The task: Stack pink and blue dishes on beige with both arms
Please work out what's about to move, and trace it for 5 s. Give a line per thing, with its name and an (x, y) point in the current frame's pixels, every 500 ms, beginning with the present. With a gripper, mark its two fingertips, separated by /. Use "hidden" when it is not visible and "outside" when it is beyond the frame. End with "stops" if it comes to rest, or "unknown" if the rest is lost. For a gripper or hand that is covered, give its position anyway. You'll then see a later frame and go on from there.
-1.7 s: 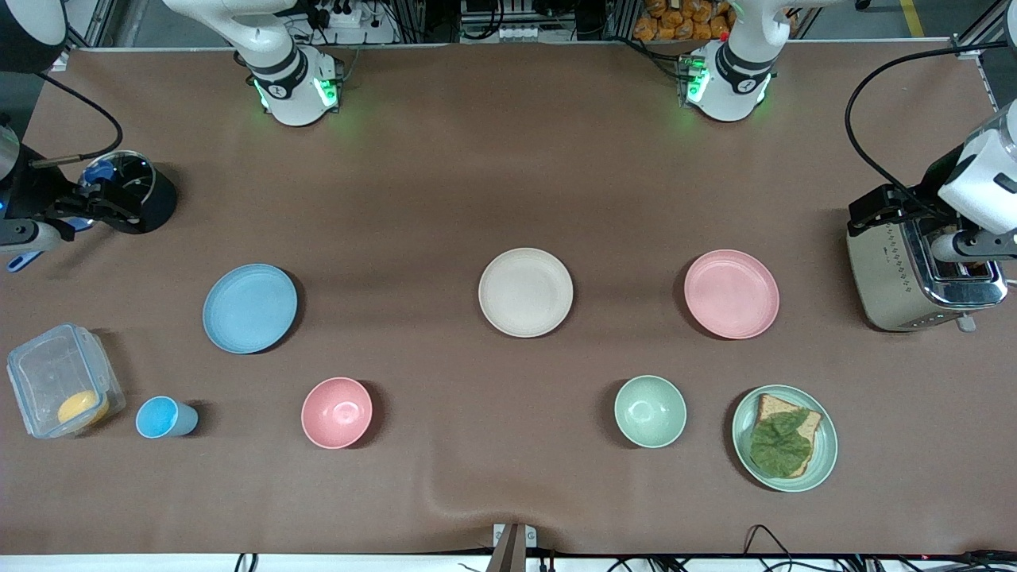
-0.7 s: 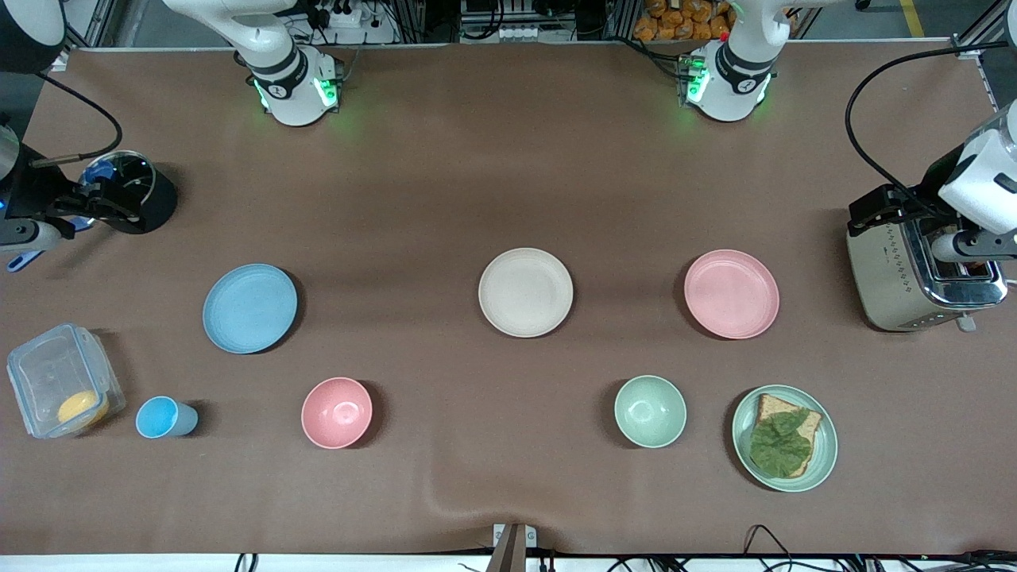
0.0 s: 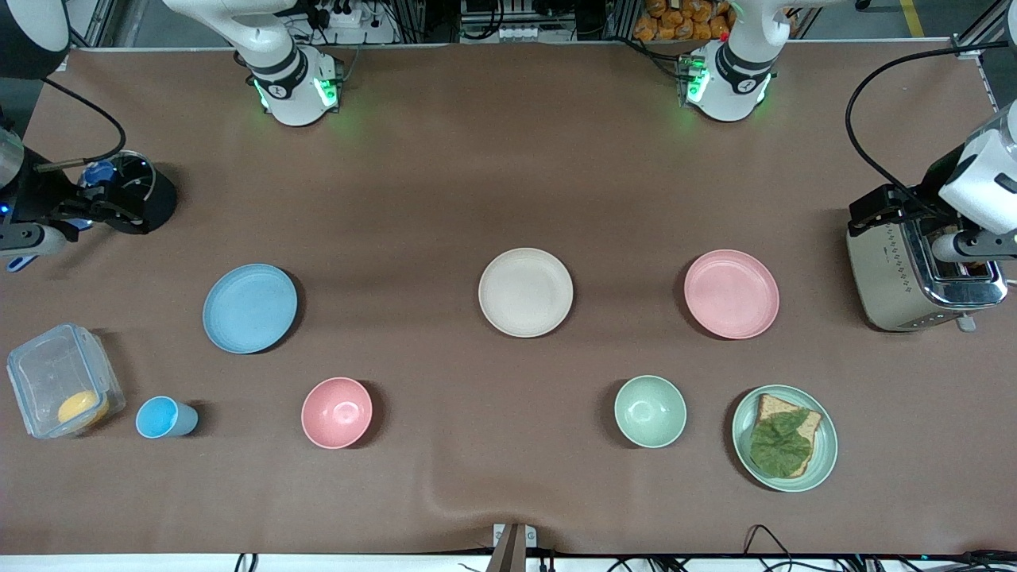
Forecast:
pink plate: (731, 294) (731, 294) (731, 294) (731, 294) (731, 294) (731, 294) (732, 300) (733, 307) (717, 314) (681, 316) (633, 303)
robot's left gripper: (851, 232)/(917, 230) (845, 239)/(908, 237) (797, 290)/(850, 289) (779, 300)/(826, 297) (762, 303)/(804, 299) (754, 306)/(794, 301) (764, 304)/(791, 301) (771, 303)/(774, 302) (765, 312)/(768, 312) (731, 311)/(733, 311) (679, 299)/(682, 299)
robot's right gripper: (80, 235)/(144, 228) (81, 236)/(146, 229) (116, 253)/(174, 247) (166, 281)/(213, 279) (189, 296)/(226, 296) (197, 302)/(224, 304) (197, 304)/(222, 305) (212, 305)/(216, 305) (213, 305)/(215, 305) (206, 304)/(208, 304) (192, 306)/(194, 305)

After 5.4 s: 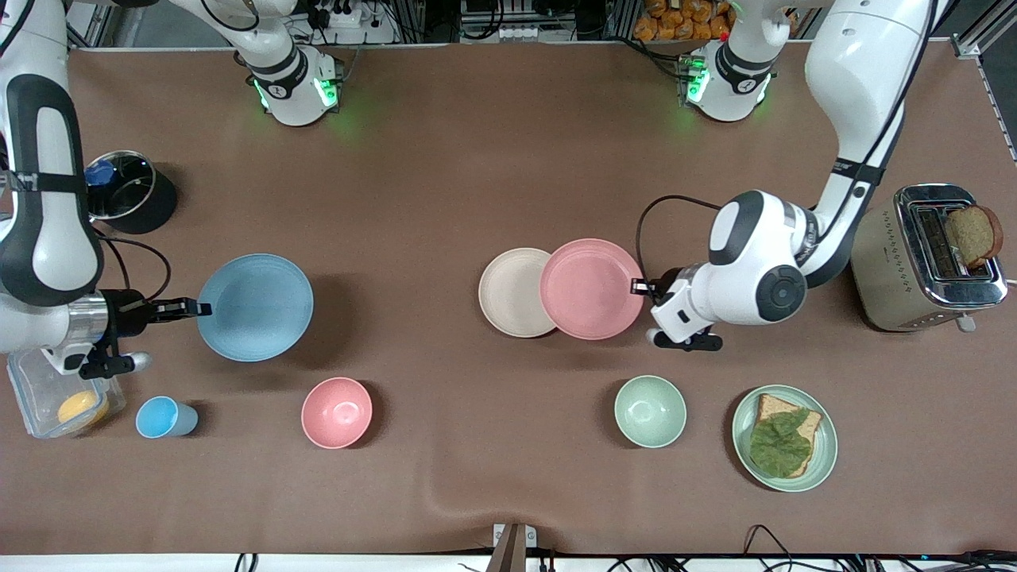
pink plate: (591, 289) (554, 285) (536, 279) stops
blue plate: (256, 307) (263, 301) (308, 298) (377, 298) (422, 292) (436, 288) (437, 290) (460, 287) (495, 281) (528, 283) (526, 288)
robot's left gripper: (636, 289)/(638, 289) (596, 286)/(598, 286) (574, 278)/(576, 278) (570, 276)/(572, 276) (572, 277)/(574, 277) (575, 278)/(577, 279) (570, 279)/(586, 281) (563, 290)/(602, 294) (622, 320)/(665, 320) (696, 339)/(739, 335) (734, 344)/(780, 339)
robot's right gripper: (207, 309)/(209, 309) (211, 303)/(213, 303) (262, 304)/(264, 303) (340, 305)/(341, 304) (373, 297)/(375, 297) (392, 295)/(393, 294) (389, 295)/(390, 295) (404, 298)/(405, 297) (452, 287)/(453, 286) (482, 287)/(484, 286) (481, 291)/(487, 290)

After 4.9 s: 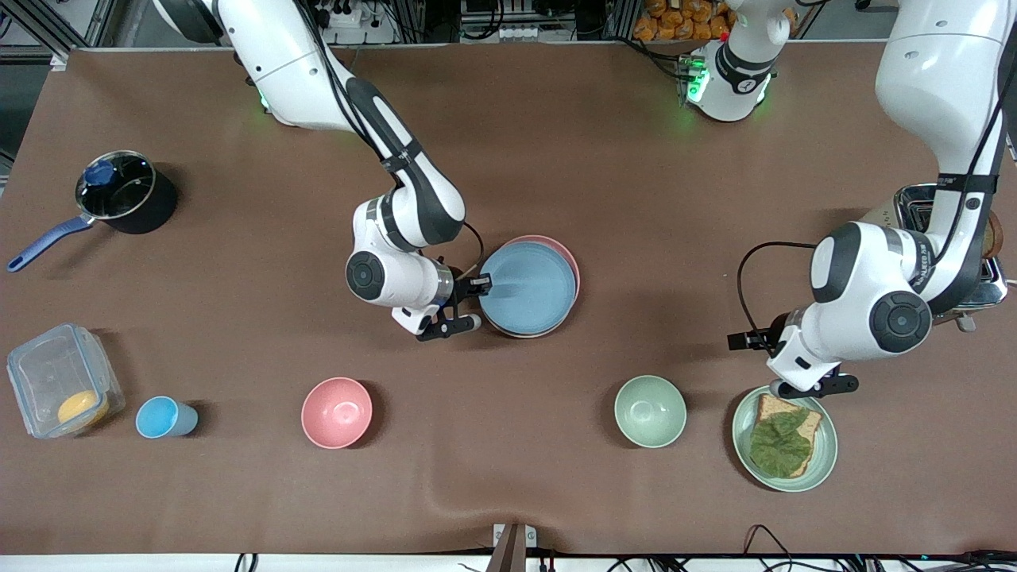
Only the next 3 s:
robot's left gripper: (732, 344)/(778, 339) (741, 341)/(788, 336) (752, 335)/(802, 329) (783, 299)/(838, 297) (816, 249)/(875, 247) (841, 236)/(906, 235) (842, 230)/(908, 230)
robot's right gripper: (482, 291)/(485, 290) (465, 298)/(494, 290) (396, 320)/(438, 305) (293, 327)/(344, 315) (177, 277)/(239, 268) (90, 252)/(155, 249) (97, 236)/(159, 232)

